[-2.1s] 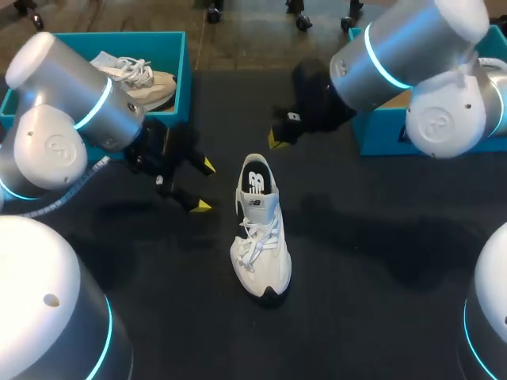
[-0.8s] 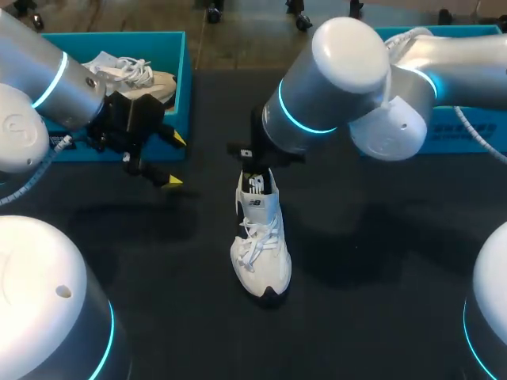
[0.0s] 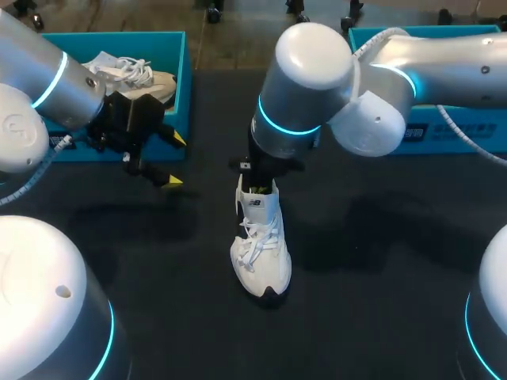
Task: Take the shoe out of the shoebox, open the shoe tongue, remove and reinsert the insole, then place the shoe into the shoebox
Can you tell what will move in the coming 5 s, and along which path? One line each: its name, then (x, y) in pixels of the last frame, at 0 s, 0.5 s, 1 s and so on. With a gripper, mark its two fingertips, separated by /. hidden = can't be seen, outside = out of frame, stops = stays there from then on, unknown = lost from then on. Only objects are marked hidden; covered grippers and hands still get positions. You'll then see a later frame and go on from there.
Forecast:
robot's right gripper: (255, 190)/(255, 190) (254, 192)/(254, 192) (258, 199)/(258, 199) (258, 196)/(258, 196) (258, 183)/(258, 183) (256, 192)/(256, 192) (255, 180)/(255, 180) (259, 194)/(259, 194) (259, 204)/(259, 204) (254, 194)/(254, 194) (254, 203)/(254, 203)

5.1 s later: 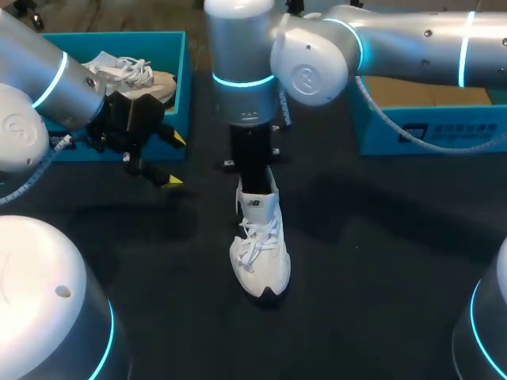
robot's right gripper: (255, 205)/(255, 205) (250, 207)/(272, 206) (240, 210)/(281, 207) (237, 208)/(279, 205) (231, 213)/(276, 212) (228, 220)/(275, 221) (242, 219)/(264, 220) (251, 210)/(269, 210) (250, 199)/(267, 199) (251, 196)/(262, 196) (252, 194)/(265, 193)

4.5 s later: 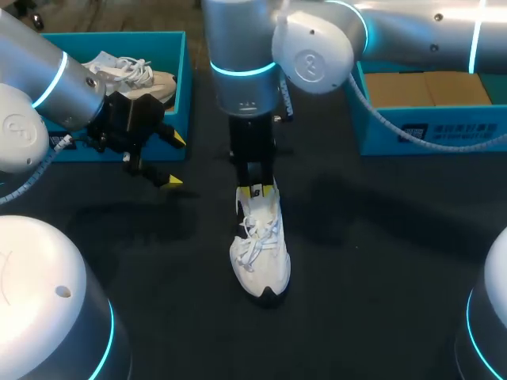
robot's right gripper: (251, 196)/(262, 196) (252, 194)/(265, 193) (251, 188)/(269, 184) (230, 170)/(264, 149) (238, 173)/(268, 149) (255, 166)/(270, 134) (255, 172)/(260, 139) (260, 181)/(264, 149) (258, 185)/(259, 153) (261, 184)/(262, 161) (262, 176)/(262, 171)

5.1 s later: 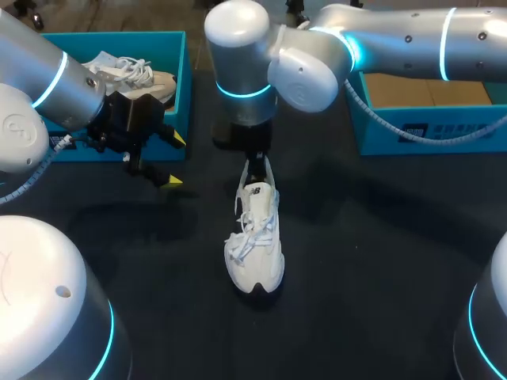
white sneaker: (256, 227) (264, 215) (283, 180) (295, 158) (295, 153) (335, 141) (414, 118) (474, 85) (494, 66) (501, 59) (502, 60)
robot's right gripper: (262, 176)/(263, 171) (262, 158)/(262, 153) (270, 128)/(269, 122) (275, 90)/(274, 84) (273, 90)/(273, 84) (300, 81)/(299, 76) (378, 66)/(375, 61) (440, 38)/(438, 33) (467, 19)/(465, 15) (470, 21)/(468, 16) (473, 22)/(471, 17)

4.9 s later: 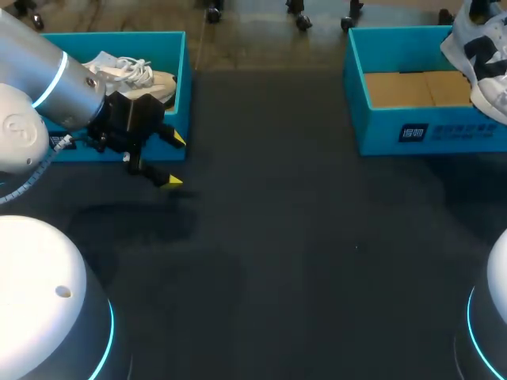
white sneaker: (501, 60) (505, 59) (505, 61) (498, 61) (485, 57) (472, 51) (459, 46) (457, 49) (454, 53) (452, 56) (447, 65)
robot's right gripper: (470, 21)/(468, 16) (505, 30)/(505, 25) outside outside outside outside outside outside outside outside outside

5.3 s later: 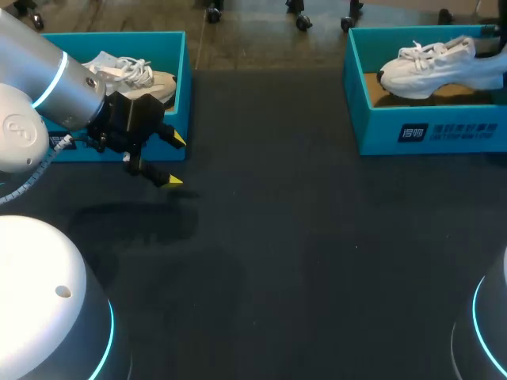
white sneaker: (445, 70) (443, 80) (442, 88) (442, 96) (443, 102) (444, 107) stops
robot's right gripper: outside outside outside outside (505, 108)/outside (505, 113)/outside (502, 115)/outside (497, 100)/outside (488, 75)/outside (471, 55)/(496, 51) (455, 63)/(496, 56)

